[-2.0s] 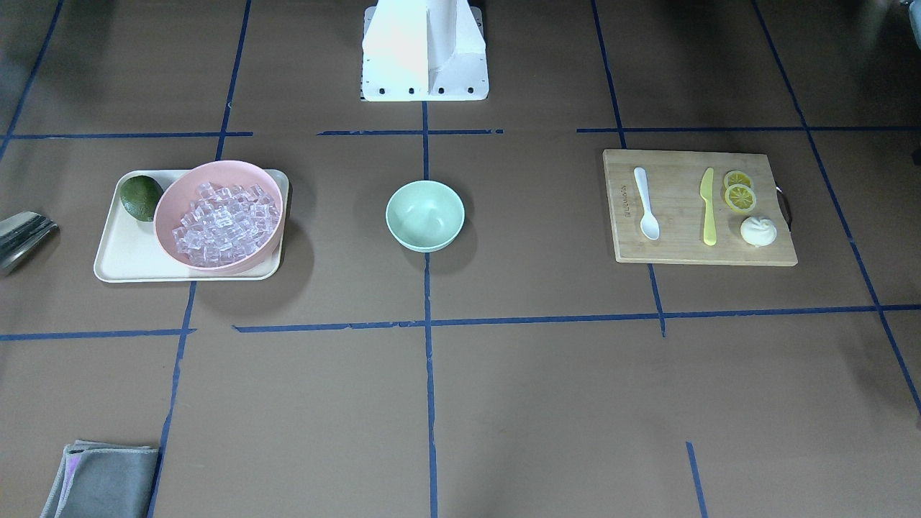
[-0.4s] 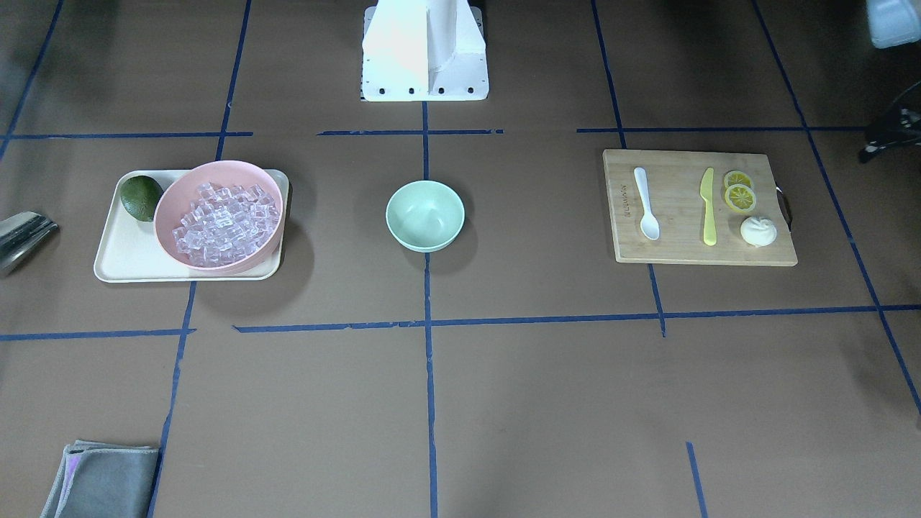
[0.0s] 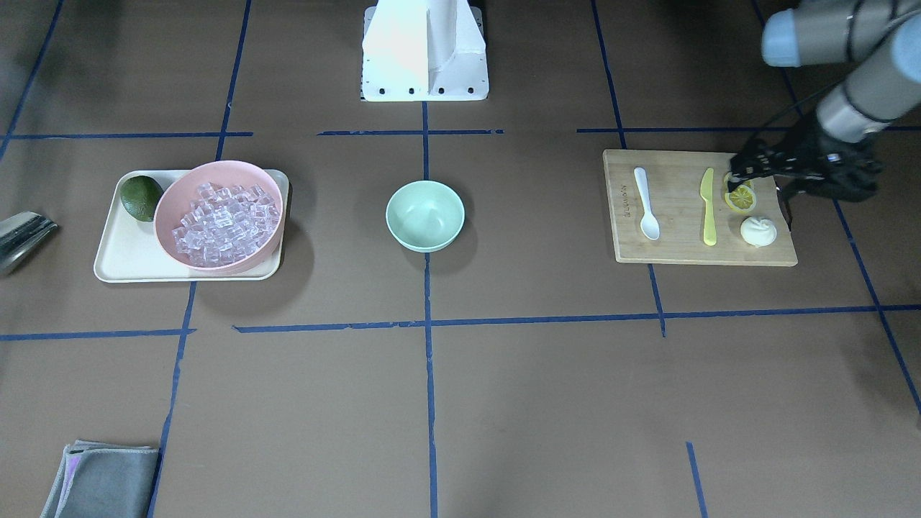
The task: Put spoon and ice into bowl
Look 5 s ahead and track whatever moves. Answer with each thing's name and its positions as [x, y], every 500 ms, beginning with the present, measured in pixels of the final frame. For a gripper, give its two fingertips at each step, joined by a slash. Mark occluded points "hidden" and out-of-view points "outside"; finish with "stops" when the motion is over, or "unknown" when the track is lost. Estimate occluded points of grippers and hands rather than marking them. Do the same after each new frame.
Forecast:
white plastic spoon: [646, 206] [646, 205] [645, 205] [645, 204] [637, 199] [582, 197] [486, 199] [439, 203] stops
robot's left gripper: [783, 196]/[733, 188] [676, 204]/[631, 199] [658, 211]/[631, 208] [648, 210]/[642, 210] [635, 202]/[628, 202] [549, 186]/[542, 185] [460, 192]/[453, 191] [446, 199]/[439, 198] [445, 203]/[417, 197] [448, 199]/[399, 189] [448, 198]/[399, 189]
robot's right gripper: outside outside outside outside outside outside outside [45, 171]/outside [188, 188]/[128, 192] [245, 203]/[187, 203] [265, 223]/[211, 227]

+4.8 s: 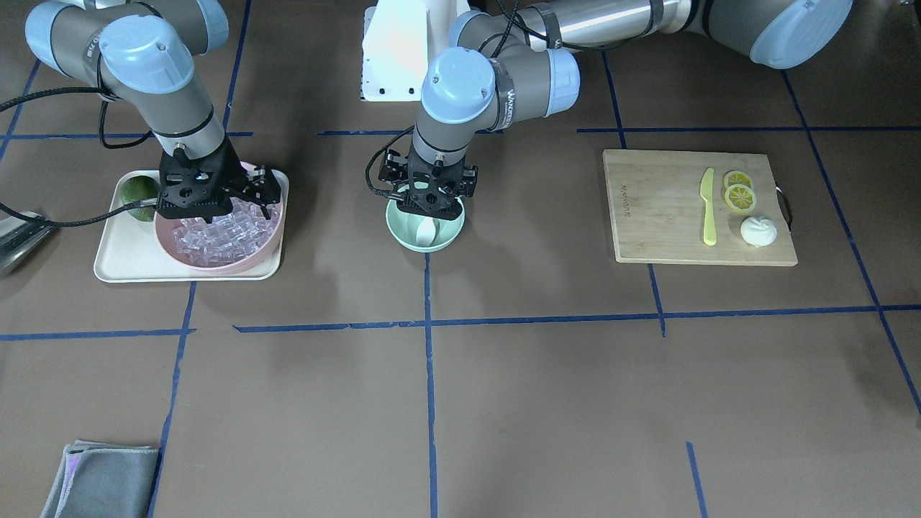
clear ice cube: [223, 217] [223, 217] [223, 217] [220, 213] [241, 206] [312, 200] [395, 207] [427, 236] stops
robot's left gripper: [448, 198]/[399, 188] [448, 198]/[398, 188] [469, 190]/[419, 177] [480, 186]/[430, 173] [496, 181]/[446, 166] [589, 164]/[538, 147] [637, 151]/[587, 134] [640, 151]/[589, 134] [676, 154]/[625, 139] [785, 162]/[730, 145] outside/[864, 143]
robot's right gripper: [266, 217]/[210, 221] [257, 225]/[204, 229] [239, 225]/[203, 227] [226, 220]/[204, 221] [230, 215]/[214, 216] [326, 201]/[311, 201] [417, 206]/[402, 205] [445, 214]/[412, 212] [331, 213]/[282, 210] [108, 202]/[54, 206] outside

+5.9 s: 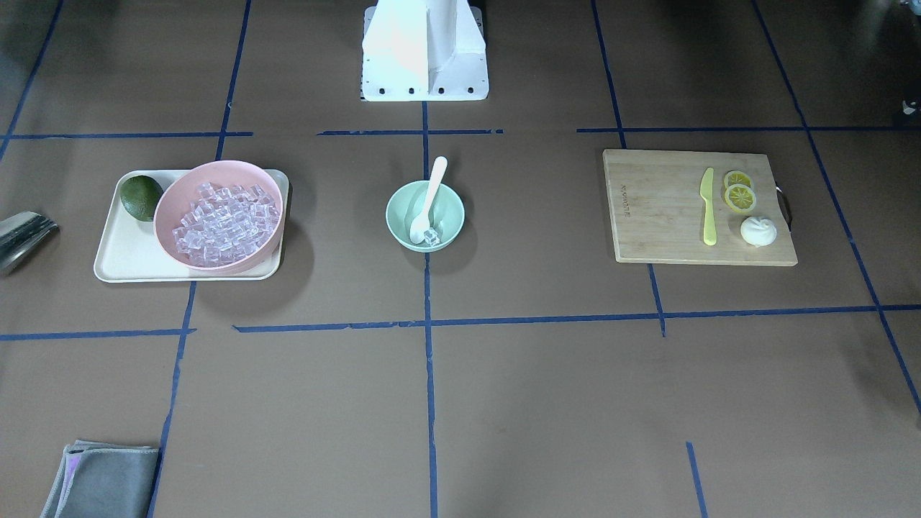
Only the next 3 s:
robot's left gripper: outside/[902, 122] outside/[904, 120] outside/[909, 140] outside/[911, 150] stops

